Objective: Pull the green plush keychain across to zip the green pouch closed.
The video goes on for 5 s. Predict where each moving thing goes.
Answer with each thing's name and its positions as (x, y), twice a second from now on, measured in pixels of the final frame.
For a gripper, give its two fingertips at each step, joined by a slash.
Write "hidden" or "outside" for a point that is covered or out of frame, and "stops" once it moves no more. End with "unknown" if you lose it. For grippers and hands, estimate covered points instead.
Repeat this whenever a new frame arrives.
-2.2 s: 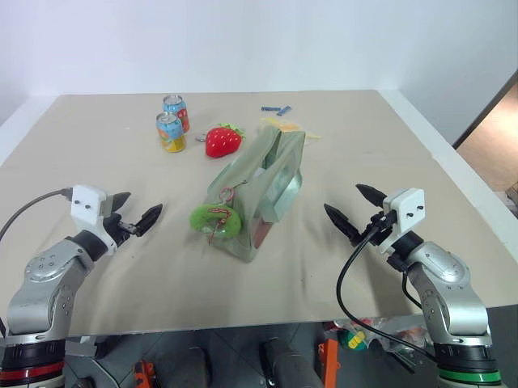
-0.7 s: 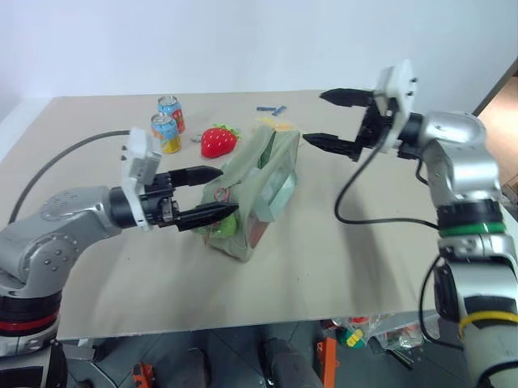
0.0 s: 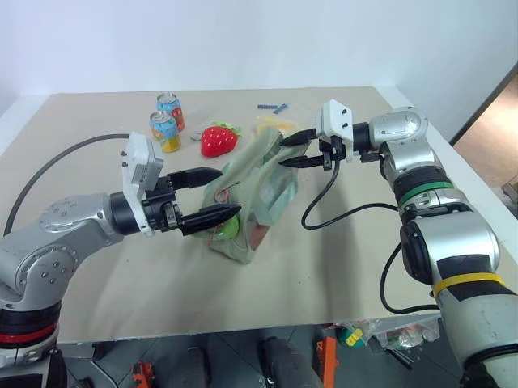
green pouch with clear window: (253, 192) (259, 183) (270, 174) (271, 178) (273, 178) (273, 178) (277, 181) (280, 184) (282, 186) stops
green plush keychain: (214, 222) (206, 196) (203, 166) (200, 163) (202, 162) (203, 162) (208, 158) (213, 155) (215, 153) stops
left gripper: (223, 173)/(242, 207) (208, 167)/(227, 198) (193, 161)/(212, 189) (201, 164)/(221, 193) (203, 165)/(224, 195) (203, 165)/(224, 194) (195, 160)/(217, 183) (187, 154)/(211, 173) (196, 153)/(216, 165) (210, 151)/(221, 158) (222, 149)/(225, 151)
right gripper: (279, 144)/(278, 163) (296, 154)/(291, 164) (308, 160)/(302, 174) (316, 154)/(306, 176) (336, 149)/(320, 173) (333, 157)/(319, 171) (334, 166)/(324, 177) (335, 174)/(329, 183) (335, 178)/(331, 186) stops

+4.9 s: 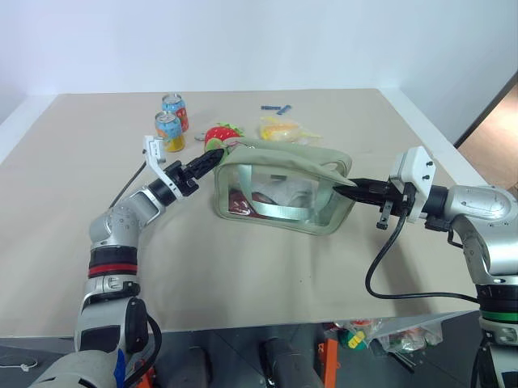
green pouch with clear window: (283, 187) (283, 187) (283, 187) (283, 188) (283, 187) (282, 187) (281, 187) (281, 187) (285, 186) (291, 185) (294, 186)
green plush keychain: (216, 152) (231, 151) (249, 151) (268, 150) (257, 159) (251, 168) (244, 177) (245, 175) (247, 174) (254, 175) (257, 177)
left gripper: (221, 150)/(224, 152) (236, 149)/(239, 151) (255, 149)/(256, 151) (273, 149)/(274, 151) (250, 153)/(257, 159) (227, 157)/(240, 169) (203, 161)/(224, 178) (218, 158)/(229, 172) (230, 166)/(231, 170) (236, 168)/(237, 172) (238, 169)/(240, 173)
right gripper: (337, 181)/(333, 188) (337, 182)/(333, 189) (337, 182)/(333, 189) (338, 183)/(333, 190) (337, 182)/(332, 190) (335, 182)/(331, 189) (334, 181)/(330, 189) (335, 182)/(331, 189) (330, 168)/(324, 185) (299, 123)/(284, 175) (272, 158)/(256, 197)

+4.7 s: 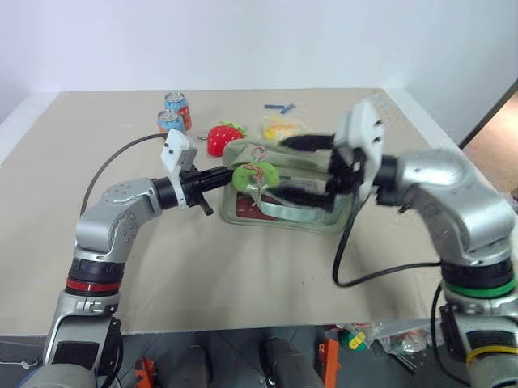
green pouch with clear window: (292, 186) (295, 186) (295, 186) (295, 186) (297, 184) (298, 184) (299, 184) (302, 183) stops
green plush keychain: (256, 176) (257, 177) (256, 178) (255, 178) (251, 162) (266, 145) (295, 137) (319, 147) (331, 149) (361, 150) (387, 156)
left gripper: (237, 169)/(239, 172) (239, 170)/(240, 173) (238, 170)/(240, 174) (238, 171)/(240, 174) (240, 172)/(242, 175) (243, 173)/(244, 176) (244, 174)/(244, 176) (247, 173)/(248, 175) (247, 172)/(248, 175) (246, 169)/(247, 172) (247, 168)/(247, 170)
right gripper: (279, 142)/(266, 190) (268, 169)/(249, 201) (279, 171)/(258, 200) (276, 176)/(265, 189) (266, 163)/(263, 167) (281, 142)/(279, 147) (312, 129)/(309, 133) (336, 134)/(333, 141) (347, 137)/(344, 142) (376, 139)/(373, 145) (404, 143)/(401, 149)

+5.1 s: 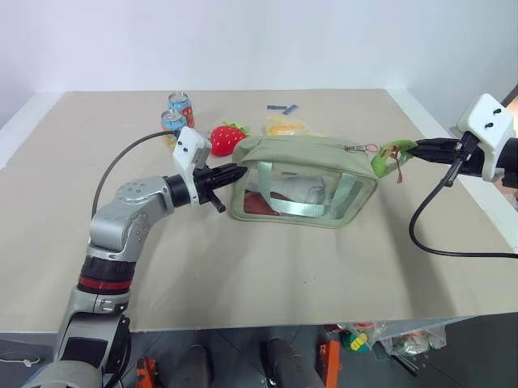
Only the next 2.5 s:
green plush keychain: (393, 158) (410, 169) (393, 190) (378, 203) (370, 205) (365, 216)
left gripper: (247, 167)/(248, 170) (248, 167)/(248, 170) (248, 167)/(249, 169) (249, 166)/(250, 168) (242, 164)/(256, 173) (240, 159)/(266, 178)
right gripper: (410, 145)/(406, 150) (427, 158)/(424, 162) (410, 181)/(408, 186) (386, 199)/(384, 203) (372, 175)/(368, 195) (390, 153)/(372, 186)

